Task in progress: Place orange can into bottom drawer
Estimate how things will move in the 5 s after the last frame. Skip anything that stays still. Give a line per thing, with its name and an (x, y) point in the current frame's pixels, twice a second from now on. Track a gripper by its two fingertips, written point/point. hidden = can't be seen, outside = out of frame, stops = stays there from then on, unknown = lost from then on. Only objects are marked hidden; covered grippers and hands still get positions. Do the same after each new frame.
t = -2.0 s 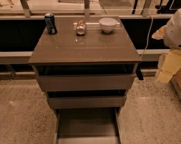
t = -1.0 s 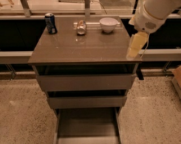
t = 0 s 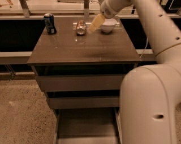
robot gripper with yellow fingers: (89, 32)/(98, 7) (77, 30)/(89, 8) (73, 29)/(86, 9) (68, 28)/(81, 9) (59, 25)/(73, 8) (61, 27)/(73, 12) (63, 31)/(73, 15) (68, 30)/(77, 16) (71, 30)/(80, 18) (73, 28)/(81, 20) (75, 27)/(82, 22)

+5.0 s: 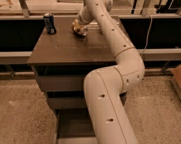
orange can: (80, 29) (83, 33) (87, 34) (87, 35) (87, 35) (85, 35) (78, 35) (72, 35) (76, 37) (74, 36) (74, 36)
robot gripper with yellow fingers: (75, 27)/(82, 22) (76, 27)/(80, 22) (79, 29)/(82, 22) (76, 33)/(85, 19) (79, 37)/(90, 16) (85, 40)/(94, 21) (89, 43)/(94, 28) (88, 44)/(94, 28) (87, 43)/(96, 23) (83, 42)/(90, 20) (79, 44)/(84, 21)

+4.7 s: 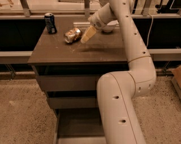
orange can: (73, 35) (74, 36) (68, 35) (56, 36) (50, 40) (49, 41) stops
robot gripper with yellow fingers: (82, 42)/(89, 19) (77, 44)/(81, 21) (72, 45)/(74, 28) (68, 44)/(68, 35) (69, 40)/(68, 36) (67, 39)/(67, 34) (63, 40)/(63, 30) (59, 43)/(61, 24) (56, 46)/(58, 24) (53, 48)/(55, 26) (51, 48)/(52, 32)

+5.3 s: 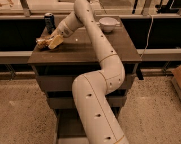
orange can: (47, 42) (47, 41) (52, 38) (67, 31) (85, 24) (85, 23) (84, 21) (81, 27) (73, 37) (72, 35) (72, 37)
robot gripper with yellow fingers: (50, 48)/(50, 37) (50, 45)/(49, 37) (56, 42)/(55, 34) (70, 35)/(70, 27) (88, 27)/(88, 20) (88, 27)/(88, 19) (87, 25)/(87, 17) (85, 31)/(84, 22) (77, 41)/(76, 32) (76, 39)/(75, 30) (75, 41)/(75, 33)

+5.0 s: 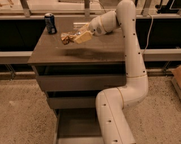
orange can: (72, 37) (70, 41) (70, 47) (71, 56) (72, 64) (72, 73) (75, 85) (79, 97) (84, 108) (81, 106) (84, 110)
robot gripper with yellow fingers: (75, 41)/(75, 33) (73, 45)/(73, 37) (73, 52)/(73, 43) (74, 60)/(74, 51) (75, 69)/(75, 59) (75, 77)/(75, 68) (78, 87)/(77, 80) (82, 100)/(81, 92) (88, 111)/(86, 104) (84, 109)/(83, 102) (87, 113)/(85, 106)

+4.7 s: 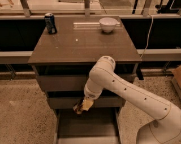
orange can: (81, 106) (85, 112) (91, 117) (94, 120) (95, 119) (95, 121) (95, 123) (94, 127) (94, 130) (94, 130) (98, 132)
robot gripper with yellow fingers: (84, 109)/(82, 102) (88, 115)/(87, 108) (93, 121)/(91, 113) (95, 124)/(95, 117) (95, 123)/(95, 116) (95, 125)/(95, 119) (95, 127)/(95, 121) (95, 131)/(95, 124) (95, 133)/(95, 127) (95, 133)/(95, 126) (95, 135)/(98, 124)

